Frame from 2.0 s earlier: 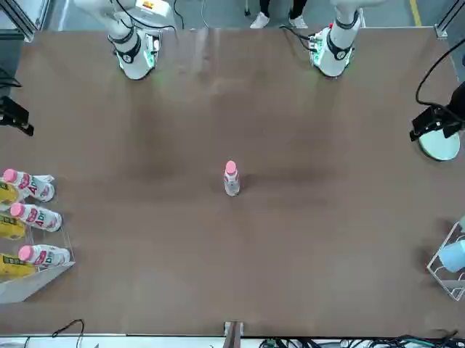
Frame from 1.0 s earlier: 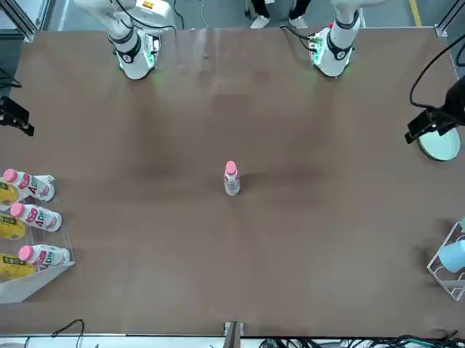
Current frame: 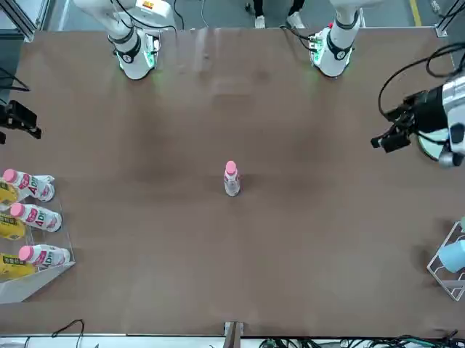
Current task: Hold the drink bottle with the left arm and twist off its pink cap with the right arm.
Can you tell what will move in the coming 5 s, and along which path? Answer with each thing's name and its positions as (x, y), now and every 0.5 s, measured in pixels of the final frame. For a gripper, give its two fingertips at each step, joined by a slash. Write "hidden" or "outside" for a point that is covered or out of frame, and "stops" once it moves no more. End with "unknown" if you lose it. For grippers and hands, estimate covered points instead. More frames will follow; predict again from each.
left gripper: outside outside (54, 149)/(16, 155) (84, 150)/(49, 158) (137, 153)/(105, 162) (184, 163)/(157, 172) (210, 171)/(185, 179) (224, 175)/(200, 181) (238, 169)/(214, 174) stops
right gripper: (385, 115)/(389, 148) (337, 154)/(337, 189) (306, 184)/(307, 221) (290, 193)/(292, 228) (279, 187)/(279, 221) (274, 180)/(274, 213) (267, 178)/(268, 210) (257, 180)/(257, 210) (249, 179)/(248, 208) (247, 178)/(245, 206) (239, 174)/(237, 201)

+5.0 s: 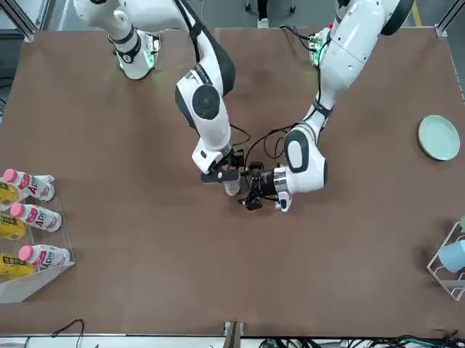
left gripper: (238, 170)/(214, 175) (240, 168)/(216, 173) (240, 168)/(216, 173) (240, 167)/(216, 172) (242, 166)/(219, 170) (242, 166)/(219, 170) (239, 169)/(219, 170) (236, 168)/(225, 168) (236, 169)/(224, 168) (235, 169)/(224, 169) (235, 168)/(225, 173)
right gripper: (239, 174)/(237, 201) (238, 173)/(235, 199) (237, 173)/(235, 199) (235, 172)/(234, 197) (235, 171)/(234, 196) (232, 171)/(232, 196) (230, 171)/(230, 195) (228, 172)/(228, 194) (228, 175)/(228, 193) stops

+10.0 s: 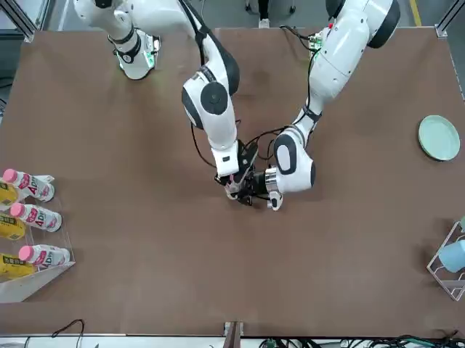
left gripper: (234, 170)/(228, 180) (233, 171)/(229, 183) (233, 172)/(229, 183) (234, 172)/(230, 183) (235, 171)/(230, 183) (235, 171)/(231, 183) (235, 171)/(233, 183) stops

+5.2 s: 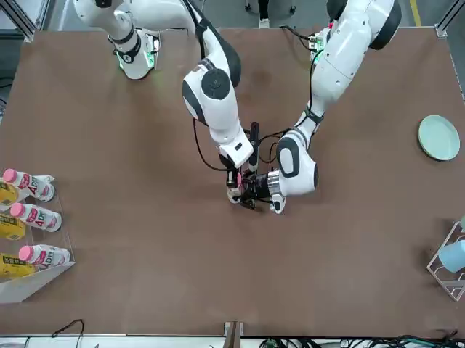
pink bottle cap: (237, 178) (230, 179) hidden (150, 288) (147, 296) (143, 306) stops
left gripper: (236, 173)/(237, 184) (230, 173)/(230, 185) (188, 197)/(185, 208) (172, 207)/(166, 224) (170, 206)/(161, 227) (161, 207)/(149, 228) (126, 189)/(107, 212) (60, 171)/(26, 186) outside outside outside
right gripper: (232, 183)/(232, 197) (232, 183)/(232, 197) (232, 183)/(232, 197) (232, 183)/(232, 197) (232, 182)/(232, 198) (233, 178)/(232, 202) (239, 179)/(237, 204) (250, 183)/(243, 206) (267, 192)/(258, 212) (279, 197)/(272, 219) (294, 202)/(290, 224)

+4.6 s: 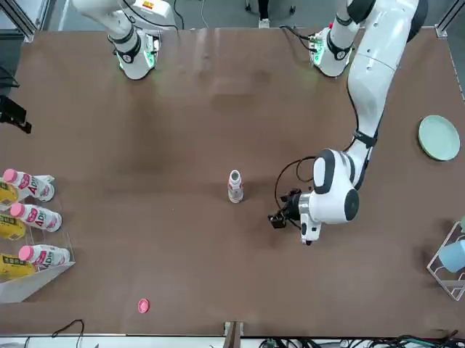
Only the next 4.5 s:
right gripper: (281, 198)/(275, 220) (298, 203)/(294, 226) (318, 206)/(317, 230) (345, 202)/(346, 228) (381, 187)/(385, 213) (419, 157)/(429, 179) (437, 128)/(452, 149) (433, 112)/(448, 136) (426, 115)/(440, 139) (427, 117)/(441, 141)

